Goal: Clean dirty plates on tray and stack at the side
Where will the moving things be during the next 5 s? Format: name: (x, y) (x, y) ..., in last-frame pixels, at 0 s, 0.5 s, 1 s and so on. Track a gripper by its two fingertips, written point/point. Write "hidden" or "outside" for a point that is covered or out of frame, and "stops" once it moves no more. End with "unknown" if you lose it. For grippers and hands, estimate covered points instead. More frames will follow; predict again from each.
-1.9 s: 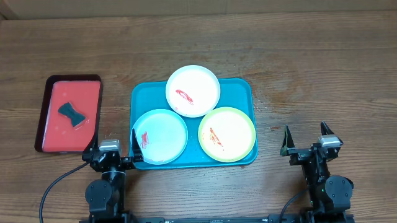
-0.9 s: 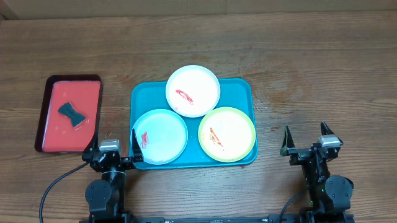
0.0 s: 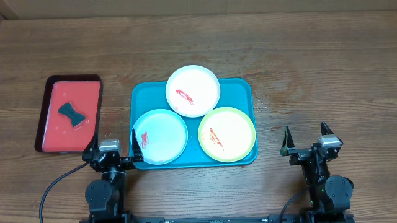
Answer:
robot's left gripper: (98, 133)/(132, 130) (98, 133)/(132, 130) (98, 133)/(132, 130) (92, 121)/(132, 123) (86, 83)/(125, 83) (62, 80)/(92, 62) (54, 111)/(74, 87) (71, 124)/(84, 109) (61, 128)/(79, 107) (62, 122)/(68, 115) (78, 129)/(88, 115)

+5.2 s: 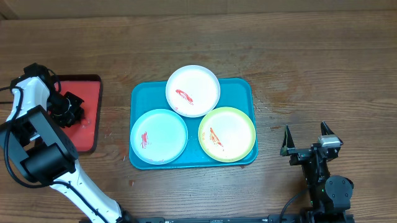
dark green and pink sponge: hidden (70, 115) (70, 115) (64, 100) (59, 91) (64, 102) (68, 113) (103, 110) (138, 113) (157, 130) (164, 136)
robot's left gripper: (82, 121)/(84, 118) (68, 124)/(79, 109) (74, 121)/(77, 118) (54, 96)/(54, 96) (78, 107)/(78, 107) (61, 89)/(61, 89) (43, 93)/(43, 93) (46, 83)/(46, 83) (166, 129)/(166, 129) (152, 135)/(172, 134) (86, 88)/(118, 73)

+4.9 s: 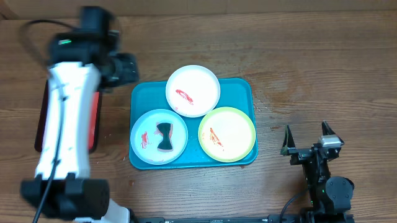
dark green and pink sponge: (164, 136) (164, 136) (164, 136) (164, 136) (164, 136) (164, 136) (164, 136) (164, 136) (164, 137) (161, 135) (156, 134)
robot's left gripper: (110, 82)/(134, 75) (84, 90)/(116, 73) (84, 90)/(116, 74) (86, 90)/(117, 73) (90, 90)/(117, 76) (132, 112)/(147, 106) (155, 136)/(166, 133) (160, 133)/(170, 131) (161, 138)/(168, 137) (142, 136)/(142, 136) (159, 128)/(160, 128)
robot's right gripper: (288, 125)/(323, 122) (294, 130)/(338, 108) (242, 67)/(256, 60) (182, 119)/(191, 117) (182, 129)/(189, 127) (184, 128)/(189, 127) (180, 129)/(192, 126) (186, 129)/(188, 129) stops

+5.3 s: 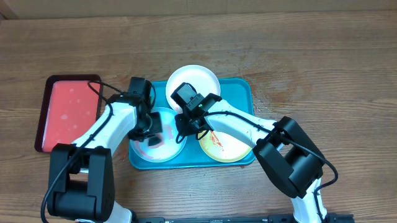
dark green and pink sponge: (153, 133) (97, 118) (57, 108) (54, 109) (57, 110) (58, 110) (59, 109) (59, 109) (61, 108) (62, 107) (68, 104)
light blue plate: (158, 134) (159, 109) (162, 85) (165, 73) (163, 73) (207, 70) (282, 70) (298, 81) stops
robot's left gripper: (151, 133)/(151, 133) (107, 94)/(107, 94) (46, 108)/(46, 108) (50, 107)/(51, 107) (53, 109)/(53, 108) (54, 108)/(54, 108) (56, 107)/(56, 107) (56, 107)/(56, 107) (60, 105)/(60, 104) (60, 104)/(60, 104) (63, 102)/(63, 102)
robot's right gripper: (186, 129)/(188, 129) (186, 118)/(186, 118) (188, 78)/(188, 78) (180, 71)/(180, 71) (177, 73)/(177, 73) (214, 66)/(214, 66) (324, 84)/(324, 84) (300, 73)/(317, 80) (209, 67)/(228, 60) (210, 78)/(218, 74) (212, 80)/(212, 80)

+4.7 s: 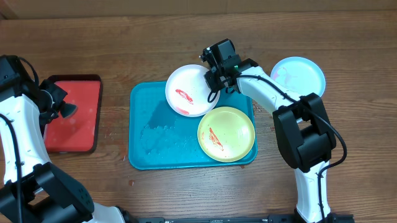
dark green and pink sponge: (62, 107) (71, 102) (77, 100) (83, 97) (99, 94) (132, 98) (161, 102) (159, 107) (152, 100) (158, 104) (129, 90)
white plate: (193, 91) (185, 97) (169, 111) (171, 114) (171, 114) (168, 107) (167, 107) stops
robot's left gripper: (60, 104)/(60, 104) (71, 98)/(72, 98) (76, 95)/(76, 95) (84, 93)/(84, 92) (99, 90)/(99, 90) (131, 96)/(131, 96) (164, 96)/(164, 96) (154, 109)/(154, 109) (152, 97)/(152, 97) (157, 104)/(157, 104) (128, 89)/(128, 89)
robot's right gripper: (211, 80)/(216, 77) (207, 84)/(207, 84) (195, 102)/(195, 102) (190, 101)/(198, 99) (194, 101)/(197, 100) (195, 104)/(195, 104) (194, 105)/(194, 105) stops

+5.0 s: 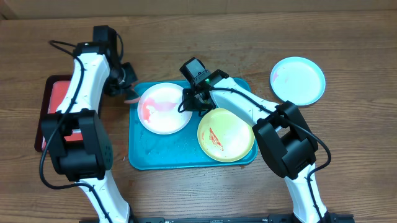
dark green and pink sponge: (129, 90) (155, 111) (134, 112) (89, 100) (65, 101) (62, 102) (63, 102) (64, 102) (67, 100) stops
white plate: (165, 108) (165, 108) (165, 104) (166, 92) (163, 75) (186, 68) (226, 63) (271, 67) (298, 74) (298, 81) (298, 81)
robot's left gripper: (128, 89)/(128, 89) (168, 116)/(168, 115) (132, 105)/(132, 105) (93, 81)/(94, 81) (61, 102)/(61, 101) (62, 101)/(62, 101) (62, 101)/(63, 101) (62, 101)/(63, 101) (67, 98)/(67, 98) stops
robot's right gripper: (193, 107)/(193, 107) (194, 106)/(194, 106) (194, 106)/(194, 106) (197, 88)/(197, 88) (172, 69)/(172, 69) (175, 77)/(175, 77) (238, 53)/(238, 53) (318, 68)/(318, 68) (322, 84)/(322, 84) (309, 77)/(321, 84) (238, 98)/(247, 91)

